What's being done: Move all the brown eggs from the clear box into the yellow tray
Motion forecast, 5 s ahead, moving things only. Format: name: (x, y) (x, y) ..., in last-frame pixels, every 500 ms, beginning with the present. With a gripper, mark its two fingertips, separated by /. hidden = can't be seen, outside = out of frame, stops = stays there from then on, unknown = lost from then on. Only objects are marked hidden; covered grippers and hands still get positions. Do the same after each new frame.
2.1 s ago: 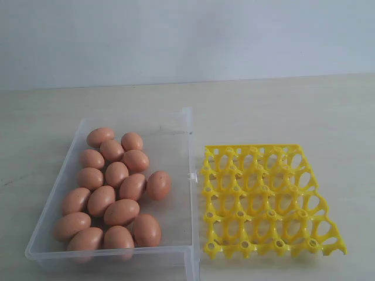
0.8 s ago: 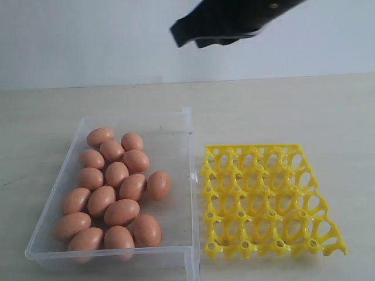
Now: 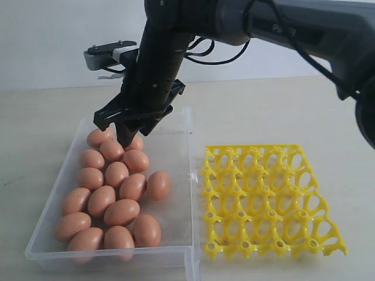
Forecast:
brown egg: (136, 160) (136, 160) (136, 161) (138, 161) (147, 107) (173, 91) (209, 124) (226, 139) (225, 142) (223, 147) (221, 148)
robot's right gripper: (121, 143)/(142, 132) (119, 154)/(143, 138) (121, 166)/(144, 148) (125, 165)/(143, 152) (121, 102)/(141, 89) (190, 86)/(214, 76) (212, 124)/(237, 114) (214, 140)/(237, 132) (210, 142)/(232, 136) (207, 149)/(229, 146) (200, 146)/(222, 145)

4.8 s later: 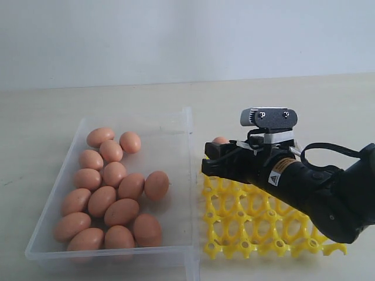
brown egg: (221, 148) (220, 149) (217, 154) (216, 157) stops
brown egg: (114, 174) (114, 174) (114, 174) (114, 174) (114, 174) (114, 174) (114, 174) (114, 171) (112, 151) (111, 139) hidden
robot's right gripper: (206, 148)/(228, 146) (203, 151)/(226, 150) (201, 139)/(224, 139) (201, 144)/(225, 143) (207, 103)/(224, 101) (147, 82)/(148, 82) (100, 159)/(128, 149) (104, 172)/(131, 160) (102, 180)/(126, 170) (98, 105)/(125, 96) (196, 84)/(223, 80)

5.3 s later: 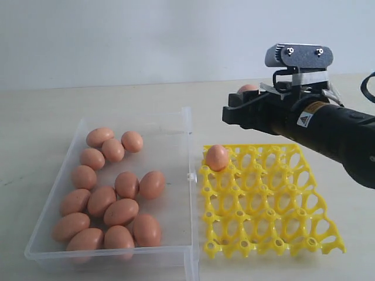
brown egg: (248, 96) (250, 130) (249, 144) hidden hidden (244, 160) stops
brown egg: (152, 185) (152, 185) (152, 185) (152, 185) (152, 185) (152, 185) (152, 185) (152, 185) (152, 185) (152, 185) (138, 184)
robot's right gripper: (230, 99)/(256, 98) (232, 131)/(257, 131) (232, 144)/(257, 145) (228, 145)/(251, 145) (225, 145)/(249, 145) (226, 144)/(255, 144) (159, 101)/(161, 100) (106, 166)/(137, 151) (110, 184)/(139, 169) (113, 189)/(136, 176) (138, 72)/(165, 66)

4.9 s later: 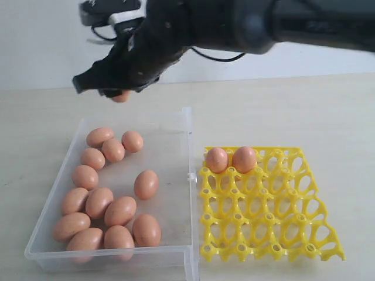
brown egg: (119, 90) hidden hidden hidden hidden hidden (270, 162) (270, 162) hidden hidden (270, 162)
brown egg: (146, 184) (127, 184) (121, 183) (119, 182) (118, 182) (118, 182) (118, 182) (118, 182) (119, 182) (126, 154) (134, 112)
robot's right gripper: (99, 94)/(126, 86) (239, 115)/(265, 111) (250, 134)/(275, 133) (249, 140)/(273, 139) (254, 145)/(277, 144) (255, 152)/(285, 151) (214, 87)/(214, 86) (99, 172)/(128, 153) (100, 183)/(126, 164) (104, 185)/(124, 169) (149, 100)/(174, 92)

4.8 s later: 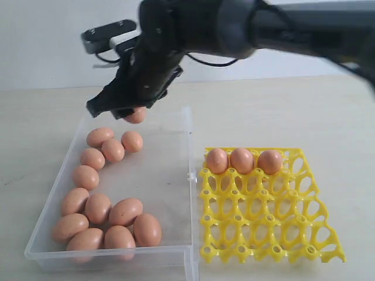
brown egg: (134, 112) hidden hidden hidden hidden (295, 160) (295, 160) hidden hidden hidden (295, 160)
brown egg: (85, 177) (85, 177) (85, 177) (85, 177) (85, 177) (85, 177) (85, 177) (85, 177) (87, 177) (93, 157) (148, 115)
robot's right gripper: (116, 115)/(139, 104) (228, 127)/(253, 121) (292, 120)/(319, 121) (285, 146)/(310, 147) (280, 145)/(305, 147) (283, 111)/(289, 111) (101, 162)/(119, 150) (63, 179)/(90, 161) (69, 187)/(94, 169) (73, 165)/(95, 151) (137, 113)/(163, 101)

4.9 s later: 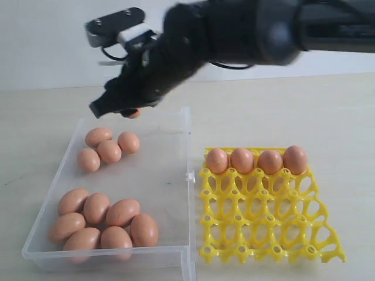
brown egg: (129, 107) (223, 149) (221, 162) (219, 175) (218, 178) (218, 180) stops
brown egg: (97, 208) (97, 208) (97, 208) (97, 208) (97, 208) (97, 208) (99, 207) (102, 203) (119, 189) (187, 129) (236, 139)
brown egg: (123, 213) (123, 213) (123, 213) (123, 213) (123, 213) (123, 213) (122, 213) (121, 214) (121, 213) (120, 208) (118, 199)
robot's right gripper: (109, 107)/(133, 94) (208, 156)/(234, 145) (209, 167)/(233, 159) (205, 180)/(229, 172) (202, 182)/(227, 175) (208, 133)/(230, 126) (91, 156)/(109, 149) (82, 205)/(116, 193) (88, 202)/(114, 190) (161, 122)/(187, 113) (234, 156)/(260, 148)

